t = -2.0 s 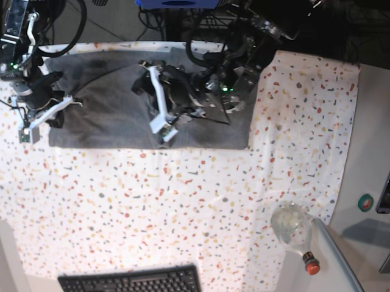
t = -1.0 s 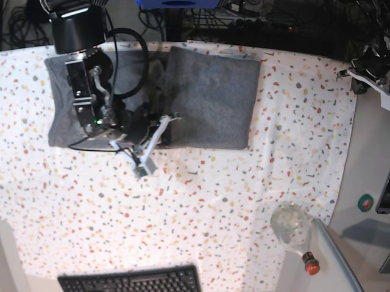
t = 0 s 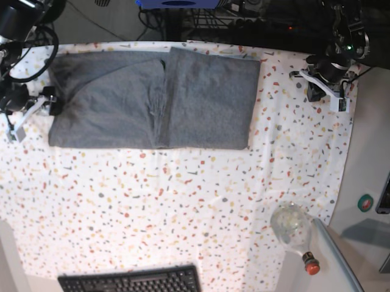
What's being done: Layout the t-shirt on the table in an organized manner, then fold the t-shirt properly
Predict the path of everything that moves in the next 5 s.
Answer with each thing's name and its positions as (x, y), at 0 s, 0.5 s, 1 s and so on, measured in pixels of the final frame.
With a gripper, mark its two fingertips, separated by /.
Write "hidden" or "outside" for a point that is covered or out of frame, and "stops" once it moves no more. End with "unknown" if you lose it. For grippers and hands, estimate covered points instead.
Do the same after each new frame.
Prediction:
grey t-shirt: (153, 100) (153, 100) (153, 100) (153, 100) (153, 100) (153, 100) (146, 100) (153, 100) (159, 101) (156, 102) (146, 103)
robot's left gripper: (312, 100)/(312, 100) (291, 106)/(291, 106) (292, 105)/(292, 105) (272, 105)/(272, 105) (255, 108)/(254, 108) (248, 110)/(248, 110) (236, 109)/(235, 109) (234, 110)/(234, 110) (233, 110)/(233, 110) (202, 110)/(202, 110) (187, 105)/(187, 105)
robot's right gripper: (57, 116)/(35, 114) (66, 120)/(46, 115) (61, 115)/(43, 109) (82, 114)/(63, 109) (80, 110)/(71, 107) (76, 111)/(75, 110) (83, 113)/(82, 113) (135, 115)/(133, 116) (162, 117)/(160, 118) (137, 131)/(135, 132) (132, 126)/(130, 127)

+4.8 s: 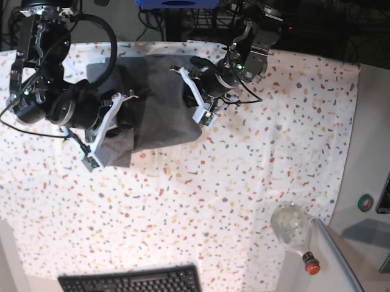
grey t-shirt: (146, 103) (147, 103) (152, 103) stops
robot's left gripper: (187, 105)/(187, 105) (187, 105)/(187, 105) (188, 107)/(188, 107) (188, 107)/(188, 106) (201, 106)/(201, 106) (231, 85)/(231, 85) (273, 89)/(273, 89) (311, 88)/(311, 88) (325, 85)/(325, 85) (346, 82)/(346, 82) (342, 75)/(342, 75)
robot's right gripper: (132, 130)/(130, 131) (140, 124)/(138, 125) (172, 113)/(170, 114) (171, 114)/(169, 114) (171, 111)/(169, 111) (172, 119)/(170, 119) (172, 116)/(169, 117) (181, 111)/(162, 114) (209, 101)/(188, 107) (151, 136)/(151, 136) (165, 120)/(165, 120)

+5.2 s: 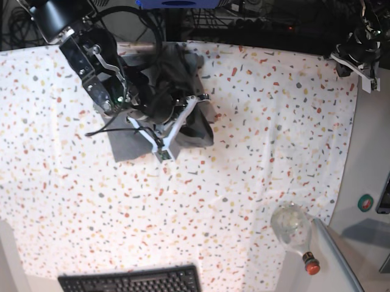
grey t-shirt: (155, 103) (155, 103) (155, 103) (155, 103) (155, 103) (155, 103) (155, 103) (156, 103) (169, 111) (144, 104) (139, 99)
robot's left gripper: (342, 75)/(342, 75) (342, 75)/(342, 75) (343, 81)/(343, 81) (342, 79)/(342, 79) (324, 82)/(324, 82) (259, 102)/(247, 100) (216, 101)/(190, 98) (193, 100)/(184, 99) (197, 126)/(195, 124) (144, 138)/(144, 135) (133, 134)/(133, 131)
robot's right gripper: (191, 126)/(191, 126) (153, 102)/(153, 102) (190, 70)/(190, 70) (182, 72)/(182, 72) (207, 71)/(207, 71) (128, 116)/(128, 116) (106, 115)/(106, 115) (75, 129)/(75, 129) (53, 124)/(53, 124) (43, 112)/(43, 112) (41, 102)/(41, 102)

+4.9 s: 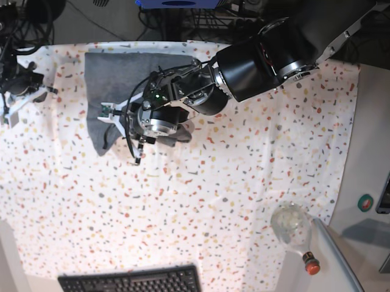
robot's left gripper: (133, 133)/(134, 130) (137, 132)/(138, 129) (143, 140)/(144, 135) (130, 164)/(136, 137) (227, 162)/(227, 162) (329, 90)/(329, 90) (329, 85)/(329, 85) stops
robot's right gripper: (41, 102)/(41, 102) (42, 106)/(42, 106) (42, 107)/(42, 107) (42, 107)/(42, 107) (42, 138)/(42, 138) (113, 171)/(91, 171) (112, 175)/(90, 174) (102, 167)/(102, 167) (86, 177)/(86, 177) (109, 173)/(86, 166) (109, 168)/(99, 165)

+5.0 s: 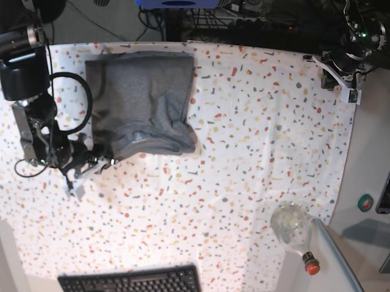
grey t-shirt: (140, 106) (140, 106) (140, 106) (138, 110) (135, 112) (133, 114) (133, 114) (133, 114) (133, 114) (132, 114) (134, 111)
robot's left gripper: (328, 87)/(327, 87) (328, 88)/(327, 87) (328, 88)/(328, 88) (329, 88)/(328, 88) (327, 90)/(327, 89) (312, 90)/(311, 90) (260, 96)/(260, 96) (284, 91)/(284, 91) (285, 90)/(285, 90) (186, 117)/(186, 117) (180, 82)/(180, 82)
robot's right gripper: (109, 168)/(99, 165) (103, 166)/(103, 166) (104, 169)/(103, 169) (88, 173)/(88, 173) (73, 169)/(73, 169) (112, 190)/(94, 186) (164, 167)/(163, 167) (148, 178)/(148, 178) (128, 200)/(128, 200) (85, 110)/(85, 110) (89, 91)/(89, 91)

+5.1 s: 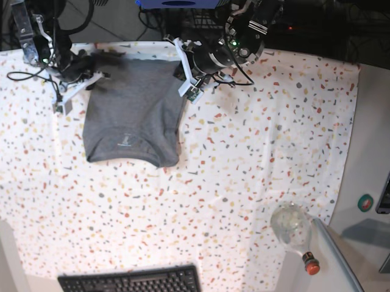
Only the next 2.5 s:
grey t-shirt: (135, 111) (133, 103) (140, 108) stops
robot's left gripper: (178, 78)/(178, 78) (185, 78)/(185, 78) (201, 90)/(201, 90) outside outside outside
robot's right gripper: (90, 90)/(90, 90) (97, 82)/(97, 82) (83, 94)/(83, 94) (39, 13)/(39, 13) outside outside

